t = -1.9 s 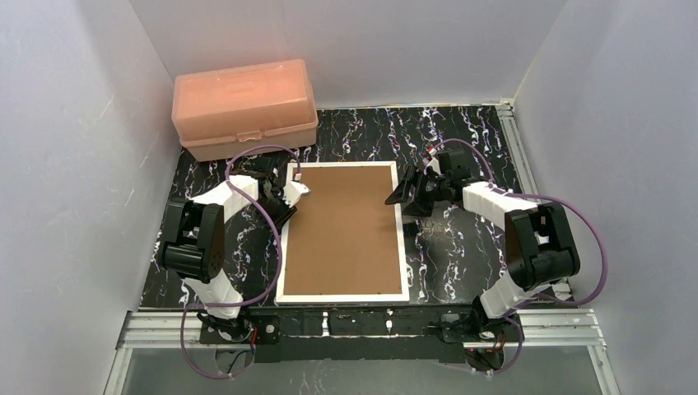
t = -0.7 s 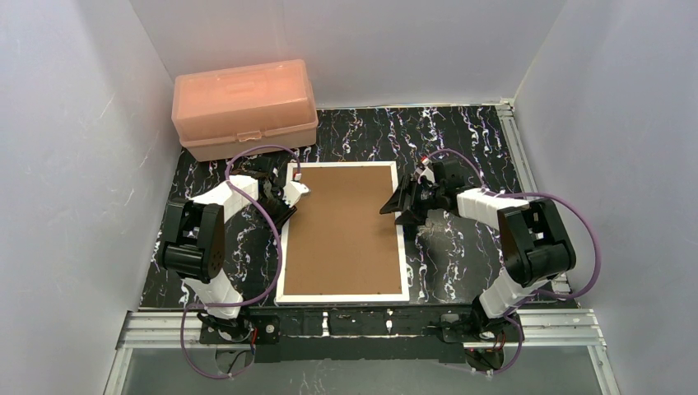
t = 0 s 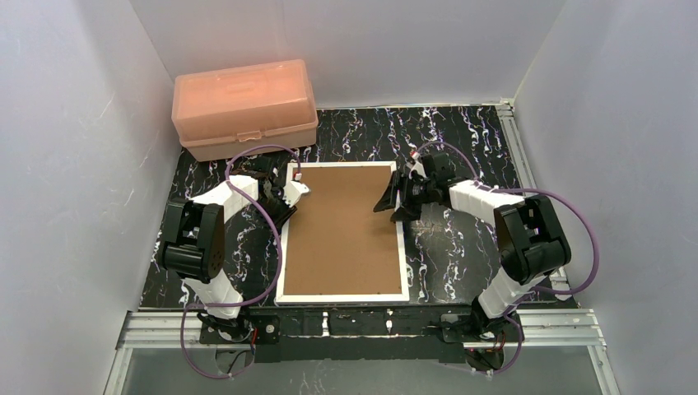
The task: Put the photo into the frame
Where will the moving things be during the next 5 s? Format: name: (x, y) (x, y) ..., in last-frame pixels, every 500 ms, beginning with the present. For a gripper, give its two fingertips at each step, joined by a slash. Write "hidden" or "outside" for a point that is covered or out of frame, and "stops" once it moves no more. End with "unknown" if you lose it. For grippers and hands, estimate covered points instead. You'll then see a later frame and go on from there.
robot's left gripper: (276, 229)/(279, 233) (275, 216)/(279, 220) (278, 201)/(282, 204) (279, 201)/(282, 204) (279, 201)/(282, 205) (279, 201)/(282, 204) (279, 201)/(282, 204) (279, 201)/(282, 204) (275, 204)/(283, 211) (277, 249)/(282, 278) (300, 273)/(291, 308)
robot's right gripper: (375, 209)/(390, 217) (381, 174)/(396, 183) (379, 168)/(393, 178) (381, 170)/(395, 179) (378, 170)/(392, 179) (378, 171)/(391, 180) (376, 172)/(391, 180) (367, 175)/(382, 182) (364, 137)/(383, 143) (367, 153)/(386, 157) (364, 153)/(384, 157)

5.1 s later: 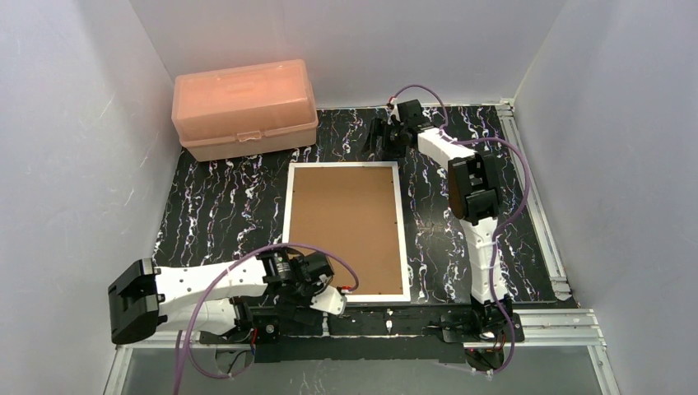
white picture frame with brown backing: (342, 230) (344, 227) (352, 224) (331, 225) stops
robot's left gripper: (300, 273)/(290, 307) (295, 247)/(285, 277) (270, 214)/(268, 245) (273, 175)/(282, 203) (233, 172)/(253, 189) (250, 227)/(258, 229) stops
robot's right gripper: (362, 153)/(382, 156) (374, 169)/(393, 171) (401, 194)/(423, 198) (392, 228)/(411, 234) (398, 219)/(417, 227) (390, 223)/(406, 231) (389, 229)/(404, 238) (388, 225)/(402, 234) (387, 226)/(400, 235) (380, 228)/(394, 236) (382, 181)/(396, 188)

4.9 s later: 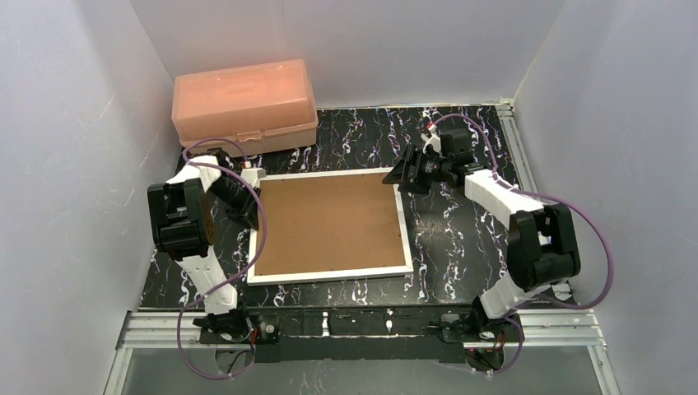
robot's left gripper: (252, 227)/(257, 228) (248, 219)/(252, 219) (247, 210)/(250, 210) stops
robot's right gripper: (383, 181)/(397, 188) (380, 185)/(394, 192) (380, 185)/(394, 193) (379, 185)/(393, 193) (380, 188)/(394, 196) (379, 189)/(392, 197) (375, 192)/(388, 200) (388, 187)/(401, 196) (387, 185)/(400, 195) (380, 183)/(393, 192) (380, 188)/(393, 197)

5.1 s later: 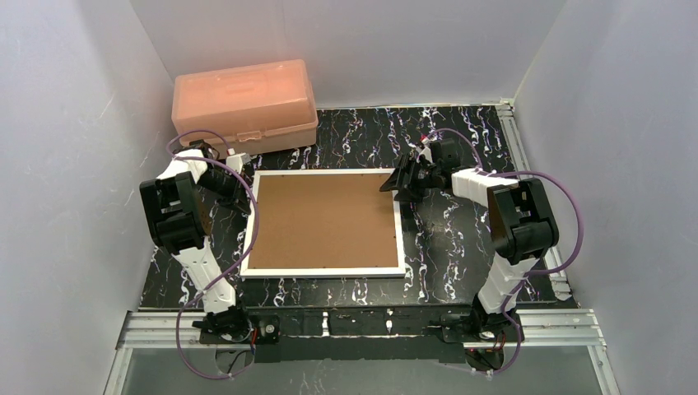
robot's left gripper: (250, 212)/(251, 212) (249, 212)/(251, 212) (250, 212)/(251, 212) (250, 212)/(251, 212) (250, 212)/(251, 212) (250, 212)/(251, 212) (235, 201)/(249, 201) (214, 202)/(234, 203) (216, 210)/(237, 212) (213, 208)/(236, 213) (225, 208)/(247, 233)
robot's right gripper: (381, 188)/(395, 197) (382, 187)/(395, 196) (381, 186)/(393, 195) (380, 187)/(393, 196) (378, 187)/(390, 196) (376, 186)/(390, 195) (341, 196)/(362, 187) (325, 281)/(335, 259) (324, 284)/(331, 266) (329, 273)/(331, 268) (323, 262)/(323, 262)

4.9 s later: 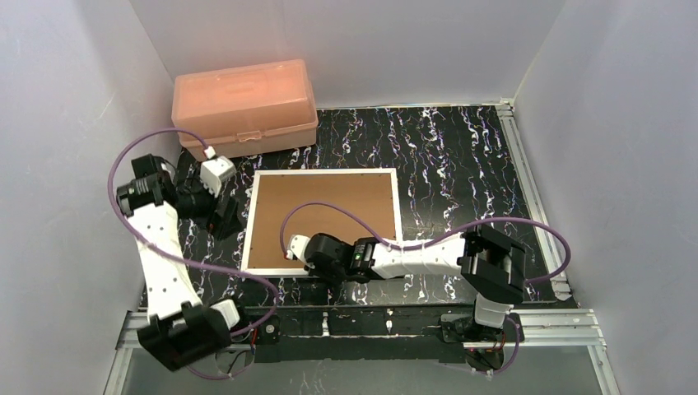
white picture frame with brown backing: (324, 222) (324, 222) (324, 222) (324, 222) (324, 219) (324, 215) (324, 215) (324, 215) (324, 215) (323, 211) (313, 208)
robot's left gripper: (221, 206)/(243, 226) (238, 217)/(255, 249) (239, 213)/(256, 242) (238, 210)/(255, 240) (237, 208)/(254, 236) (232, 208)/(249, 224) (233, 217)/(250, 231) (237, 227)/(253, 234) (240, 226)/(256, 227) (251, 223)/(255, 223) (248, 189)/(253, 190)
robot's right gripper: (328, 271)/(329, 266) (321, 246)/(329, 231) (339, 280)/(343, 265) (335, 275)/(337, 266) (337, 269)/(337, 269) (341, 253)/(341, 253) (396, 205)/(414, 201) (387, 210)/(405, 210) (380, 209)/(399, 211) (378, 206)/(398, 211) (375, 203)/(396, 209)

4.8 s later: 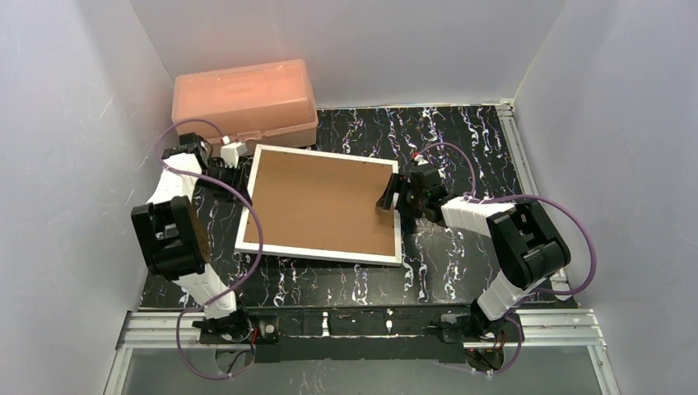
white picture frame with brown backing: (321, 205) (301, 212) (301, 212) (301, 212) (304, 211) (304, 211) (302, 211) (304, 210) (308, 208) (306, 205) (297, 206)
robot's left gripper: (248, 203)/(253, 204) (266, 185)/(267, 185) (231, 193)/(236, 194) (211, 219)/(217, 221) (226, 213)/(232, 215) (260, 211)/(264, 211) (220, 204)/(223, 205) (226, 215)/(229, 216) (233, 213)/(236, 213) (246, 203)/(248, 203) (230, 200)/(247, 196)
robot's right gripper: (377, 204)/(397, 210) (360, 205)/(378, 213) (365, 210)/(385, 216) (362, 209)/(386, 215) (357, 207)/(381, 213) (355, 209)/(378, 215) (380, 218)/(401, 223) (388, 219)/(392, 219) (384, 214)/(386, 215) (384, 210)/(389, 211) (373, 213)/(381, 215)

